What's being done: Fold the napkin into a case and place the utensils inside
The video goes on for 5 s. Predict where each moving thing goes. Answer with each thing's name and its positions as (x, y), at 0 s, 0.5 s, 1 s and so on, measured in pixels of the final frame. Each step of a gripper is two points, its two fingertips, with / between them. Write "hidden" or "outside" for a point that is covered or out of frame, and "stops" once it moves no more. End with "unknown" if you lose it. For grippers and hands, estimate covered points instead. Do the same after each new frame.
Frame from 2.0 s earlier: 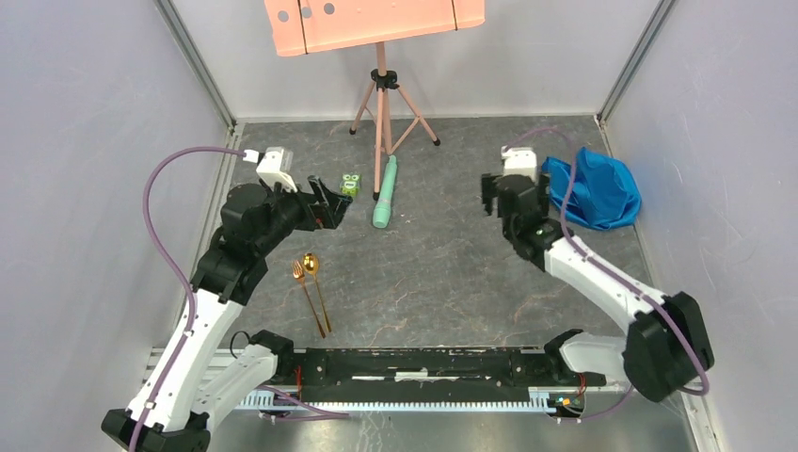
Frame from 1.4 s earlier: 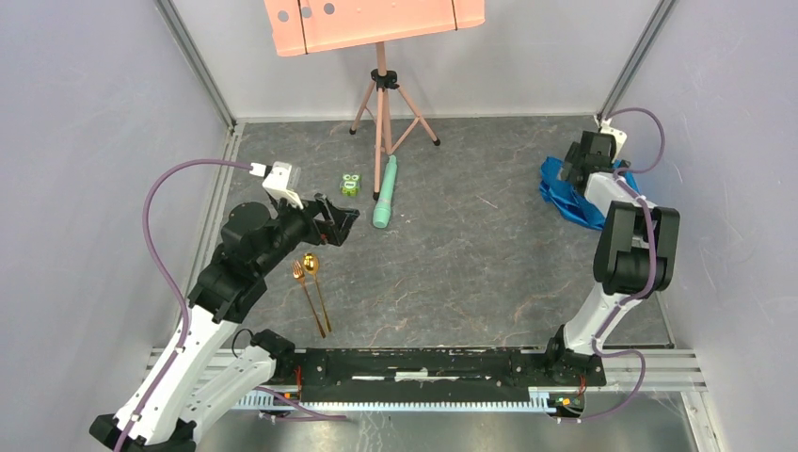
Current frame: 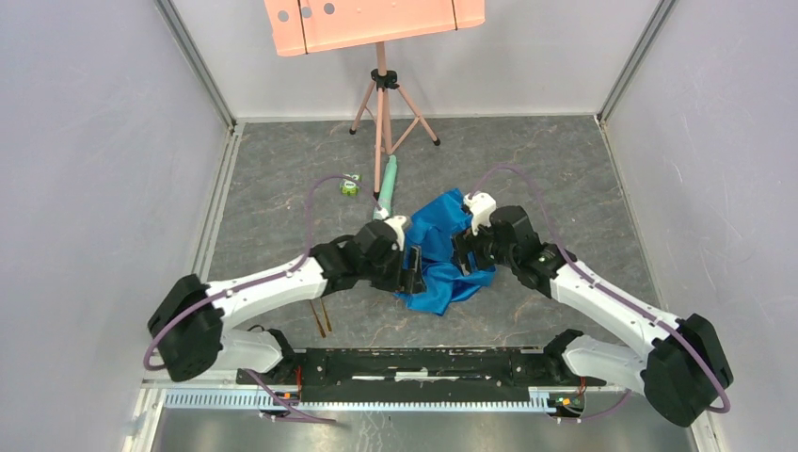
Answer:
blue cloth napkin: (444, 251) (441, 251) (438, 252) (430, 259) (435, 254) (465, 190) (480, 137) (451, 213) (454, 220) (473, 230) (480, 233)
robot's left gripper: (401, 283)/(424, 287) (405, 292)/(423, 295) (402, 294)/(402, 294) (382, 304)/(382, 304) (380, 301)/(380, 301) (381, 181)/(381, 181) (390, 167)/(390, 167) (396, 273)/(396, 273) (402, 275)/(402, 275) (426, 295)/(426, 295) (420, 314)/(420, 314)
robot's right gripper: (452, 259)/(474, 245) (450, 280)/(461, 270) (455, 266)/(481, 254) (457, 249)/(476, 244) (454, 250)/(454, 250) (529, 135)/(529, 135) (526, 190)/(555, 193) (512, 251)/(536, 254) (516, 274)/(532, 276) (565, 282)/(574, 287) (502, 215)/(527, 218)

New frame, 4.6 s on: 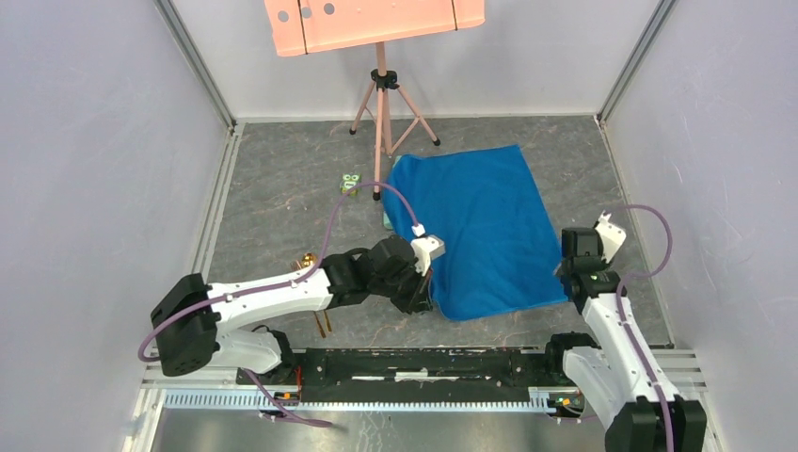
blue cloth napkin: (479, 232) (480, 234) (482, 235) (499, 238) (509, 248) (507, 250) stops
mint green tube: (393, 192) (393, 192) (393, 192) (399, 192) (407, 192) (411, 194) (411, 194) (400, 194) (392, 193) (386, 192) (385, 192)
robot's left gripper: (432, 306)/(432, 306) (417, 313)/(417, 313) (416, 308)/(416, 308) (418, 309)/(418, 309) (414, 294)/(431, 303) (391, 281)/(417, 290) (372, 275)/(401, 283) stops
robot's right gripper: (568, 269)/(581, 277) (484, 194)/(507, 196) (480, 167)/(499, 172) (535, 179)/(556, 190) (476, 177)/(499, 179) (441, 177)/(462, 186) (441, 178)/(456, 182) (476, 189)/(476, 189) (483, 222)/(504, 222) (472, 203)/(494, 200) (476, 211)/(478, 210)

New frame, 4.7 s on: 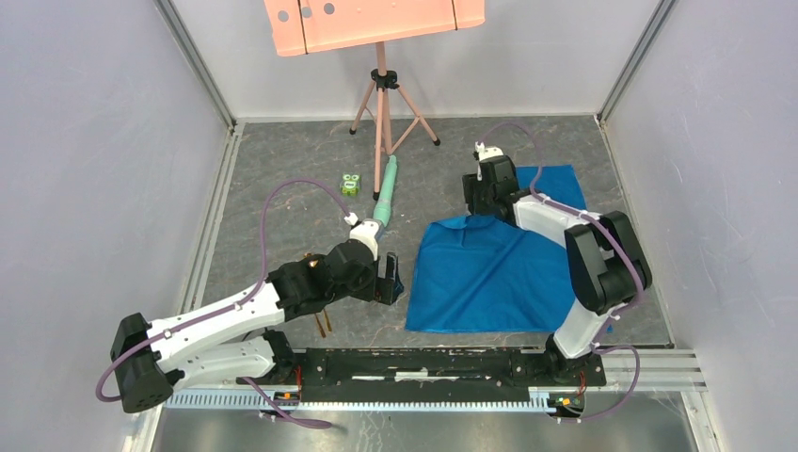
blue cloth napkin: (509, 258) (506, 255) (503, 251) (502, 245) (502, 239) stops
robot's left gripper: (372, 279)/(402, 286) (372, 278)/(401, 285) (372, 278)/(401, 285) (370, 280)/(400, 287) (373, 280)/(403, 288) (407, 251)/(438, 255) (430, 223)/(460, 224) (420, 226)/(450, 226) (422, 229)/(451, 230) (441, 276)/(469, 284) (432, 265)/(459, 277)
robot's right gripper: (470, 205)/(490, 202) (476, 206)/(476, 206) (437, 153)/(443, 152) (470, 176)/(498, 175) (496, 191)/(523, 192) (502, 192)/(531, 195) (542, 248)/(572, 257) (558, 266)/(587, 281) (554, 259)/(584, 271) (559, 257)/(591, 272) (609, 299)/(624, 320)

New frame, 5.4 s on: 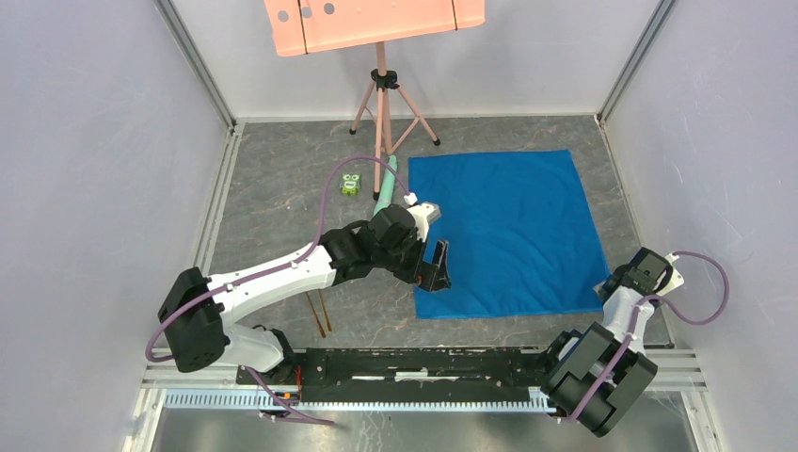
robot's left gripper: (422, 272)/(449, 284) (421, 272)/(448, 285) (418, 287)/(441, 306) (422, 305)/(426, 323) (428, 312)/(428, 326) (433, 305)/(433, 305) (437, 250)/(442, 263) (420, 292)/(450, 296) (436, 326)/(453, 314) (439, 332)/(454, 319) (441, 329)/(446, 324)
robot's right gripper: (606, 297)/(618, 314) (613, 300)/(616, 305) (606, 299)/(606, 299) (599, 298)/(599, 298) (598, 297)/(598, 297) (594, 289)/(594, 289) (620, 212)/(620, 212) (600, 225)/(600, 225) (588, 229)/(588, 229) (581, 232)/(581, 232) (582, 232)/(582, 232)

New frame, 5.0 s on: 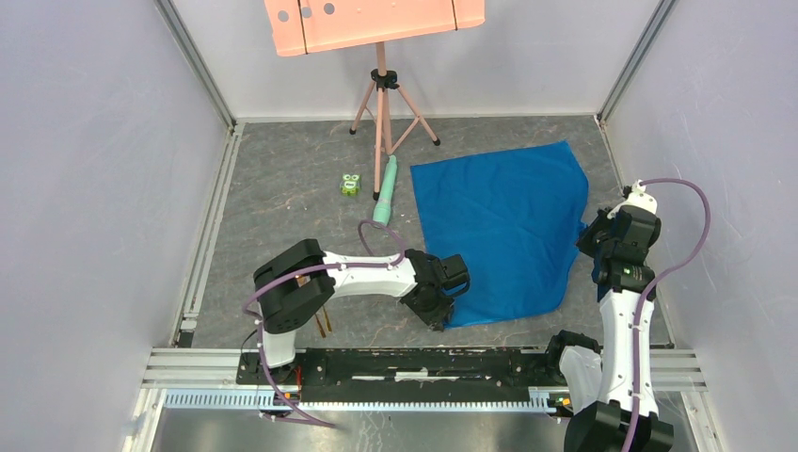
robot's left gripper: (441, 329)/(446, 323) (436, 325)/(448, 316) (442, 302)/(463, 320) (450, 317)/(449, 340) (451, 320)/(447, 338) (459, 318)/(457, 328) (455, 322)/(455, 324) (443, 310)/(441, 333) (452, 316)/(452, 325) (444, 312)/(444, 312) (441, 315)/(441, 329)

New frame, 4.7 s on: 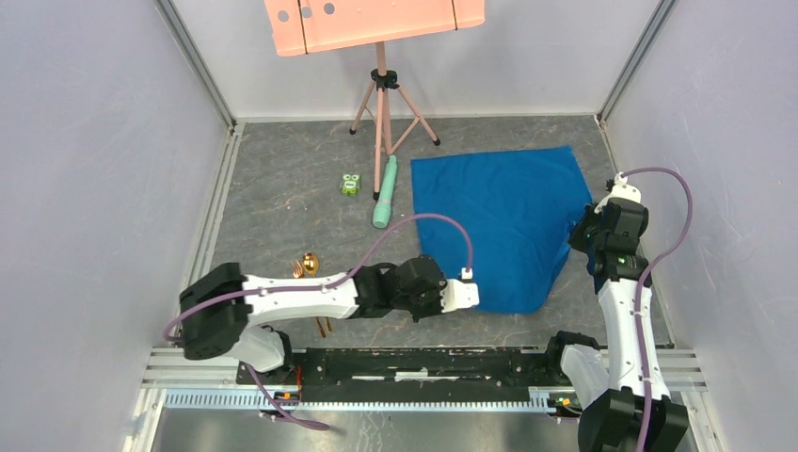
blue cloth napkin: (499, 228) (493, 242) (493, 242) (493, 242) (493, 242) (493, 242) (493, 242) (493, 241) (504, 228) (515, 214) (501, 221)
robot's left gripper: (443, 306)/(443, 306) (438, 308)/(439, 337) (437, 320)/(434, 338) (440, 328)/(437, 343) (447, 330)/(447, 330) (435, 322)/(433, 340) (447, 332)/(447, 335) (441, 323)/(440, 339) (446, 330)/(446, 330) (431, 246)/(431, 246) (378, 176)/(378, 176)
robot's right gripper: (573, 230)/(573, 230) (569, 228)/(569, 228) (568, 227)/(568, 227) (567, 227)/(567, 227) (566, 227)/(566, 227) (566, 227)/(566, 227) (566, 227)/(566, 227) (566, 226)/(566, 226) (565, 226)/(565, 226) (592, 185)/(592, 185) (686, 154)/(686, 154)

